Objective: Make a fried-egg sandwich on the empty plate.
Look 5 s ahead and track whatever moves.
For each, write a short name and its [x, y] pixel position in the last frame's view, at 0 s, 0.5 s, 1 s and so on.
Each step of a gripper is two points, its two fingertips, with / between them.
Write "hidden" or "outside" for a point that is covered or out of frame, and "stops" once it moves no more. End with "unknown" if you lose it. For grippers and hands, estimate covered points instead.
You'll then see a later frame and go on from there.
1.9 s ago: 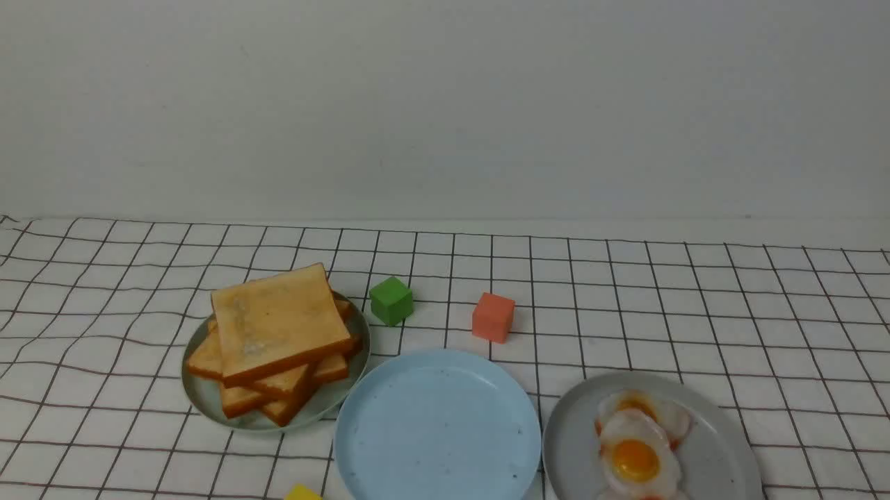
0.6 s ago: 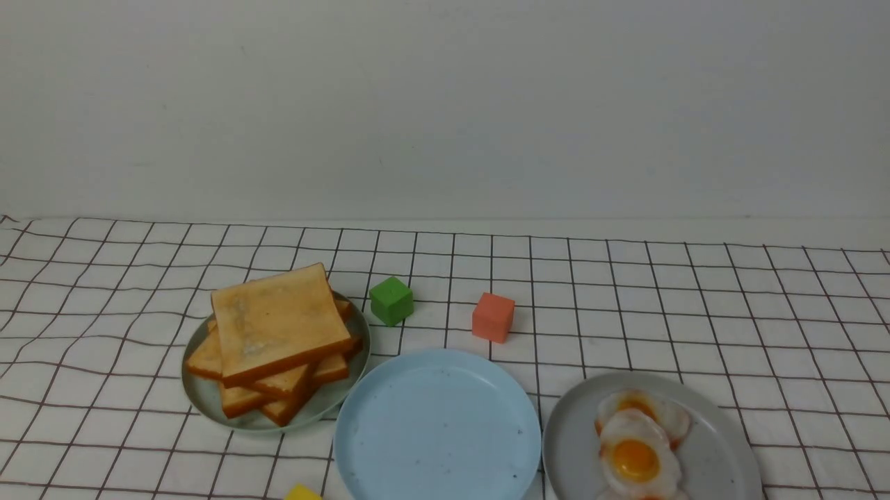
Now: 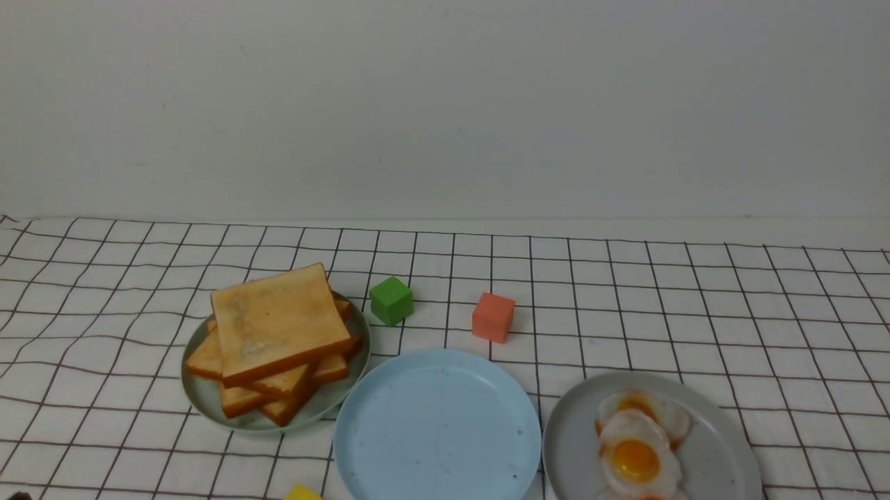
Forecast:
robot's left gripper: outside outside outside outside [85, 253]/[117, 236] [127, 242]/[154, 227] [161, 265]/[186, 243] [207, 305]/[229, 279] [217, 295]/[233, 275] stops
robot's right gripper: outside outside outside outside outside [768, 344]/[791, 334] [747, 336]/[768, 327] [729, 323]/[747, 313] stops

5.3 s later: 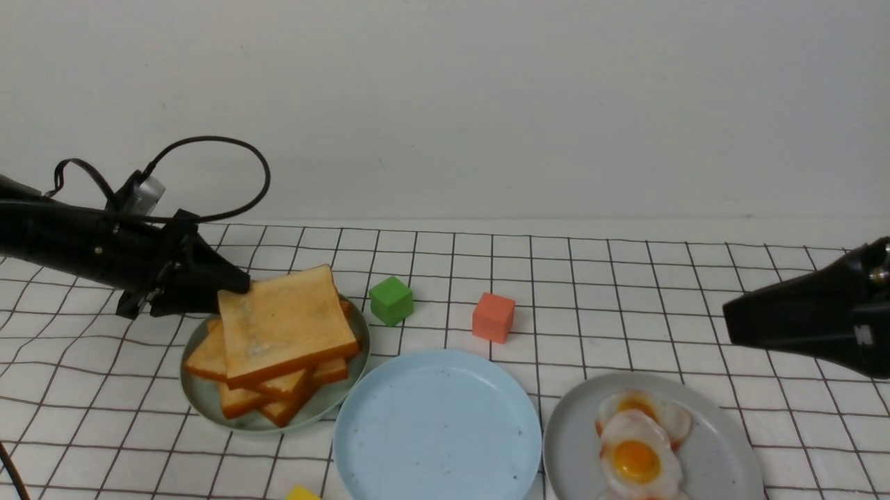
toast slice: [286, 325] [292, 324] [284, 304] [288, 311] [292, 318] [296, 325] [289, 292] [386, 353] [425, 406] [439, 442] [439, 444]
robot's left gripper: [233, 303]/[249, 285] [240, 298]/[249, 289] [232, 276]/[236, 272] [240, 304]/[249, 296] [229, 312]/[246, 299] [236, 308]/[240, 305] [228, 260]/[231, 258] [337, 279]/[339, 279] [411, 383]/[414, 384] [402, 368]/[423, 376] [390, 303]/[419, 313]
robot's right gripper: [729, 322]/[747, 312] [729, 326]/[747, 316] [729, 341]/[747, 330] [730, 347]/[747, 336] [730, 348]/[747, 336] [730, 348]/[747, 336] [730, 348]/[747, 337] [731, 350]/[747, 336] [731, 350]/[747, 336] [731, 328]/[749, 316] [760, 344]/[784, 339]

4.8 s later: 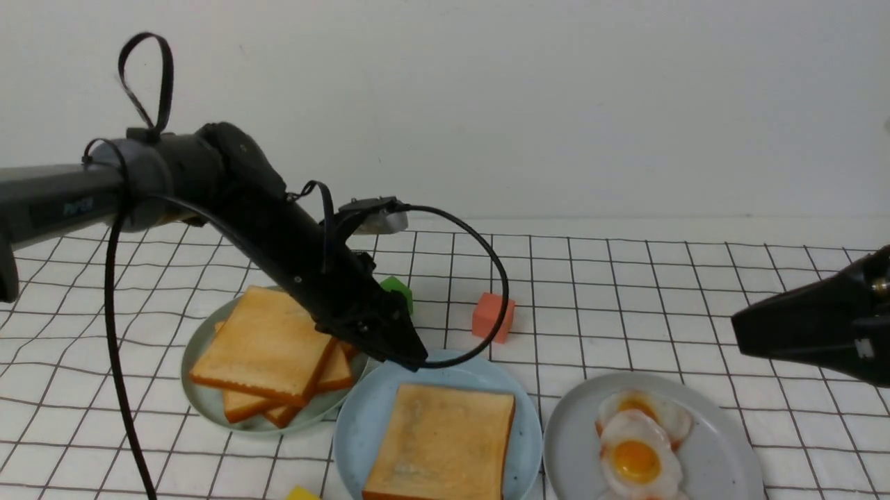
fried egg: [638, 454] [638, 454] [638, 454] [638, 454] [636, 455] [624, 445] [588, 395] [464, 441] [439, 450] stops
robot's left gripper: [394, 356]/[422, 365] [402, 314]/[431, 332] [387, 417]/[394, 424] [386, 445]/[386, 445] [379, 444]/[379, 444] [374, 443]/[374, 443] [287, 420]/[287, 420] [238, 444]/[239, 445] [292, 356]/[295, 357] [196, 338]/[196, 338] [175, 366]/[213, 344]
robot's right gripper: [738, 333]/[757, 321] [767, 384]/[797, 386] [677, 430]/[708, 426] [640, 406]/[670, 398] [639, 438]/[662, 433] [653, 445]/[657, 444] [596, 347]/[599, 347] [465, 407]/[472, 405] [537, 281]/[576, 268] [666, 365]/[705, 322] [647, 434]/[682, 382]

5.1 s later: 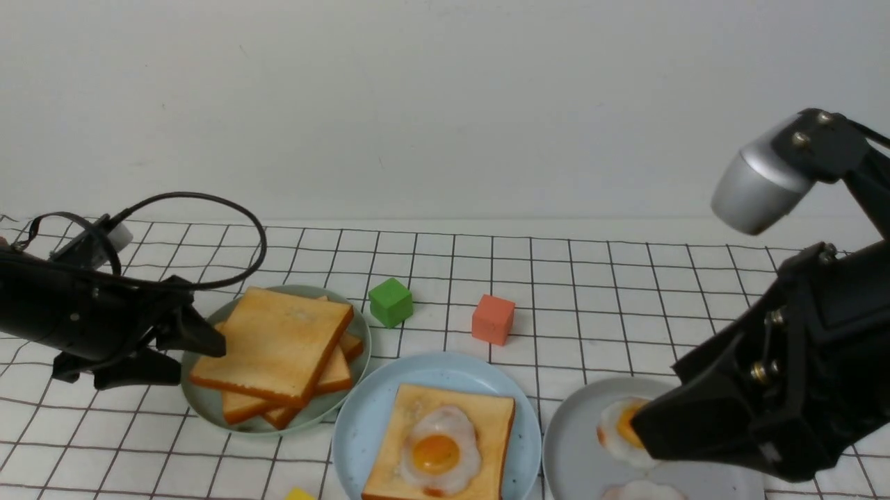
toast slice: [271, 346] [269, 330] [262, 282] [427, 360] [453, 406] [436, 428] [432, 436] stops
robot's left gripper: [181, 371]/[220, 347] [205, 372]/[225, 359] [185, 294]/[196, 288] [380, 370]/[389, 365] [377, 409]/[388, 405] [367, 465]/[384, 455] [322, 437]/[381, 415] [389, 328]/[398, 325] [172, 463]/[172, 463] outside outside
robot's right gripper: [647, 433]/[681, 381] [643, 434]/[677, 382] [652, 436]/[686, 382] [659, 432]/[693, 378] [654, 408]/[690, 356] [634, 356]/[675, 309] [634, 353]/[673, 309] [730, 355]/[730, 355] [848, 334]/[848, 334] [841, 350]/[843, 349] [841, 350]/[843, 349]

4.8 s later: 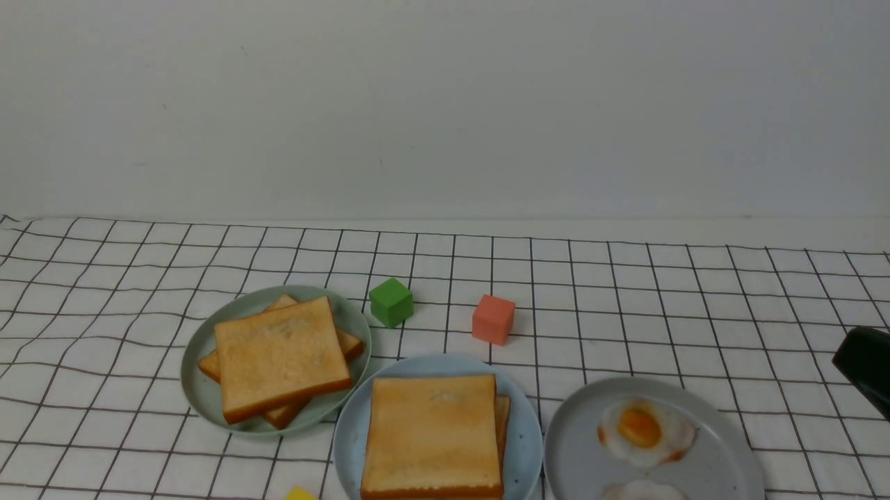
robot's right gripper: [841, 350]/[843, 349] [840, 350]/[844, 348] [840, 350]/[844, 348] [839, 350]/[845, 348] [839, 350]/[845, 348] [838, 351]/[847, 348] outside outside outside stops

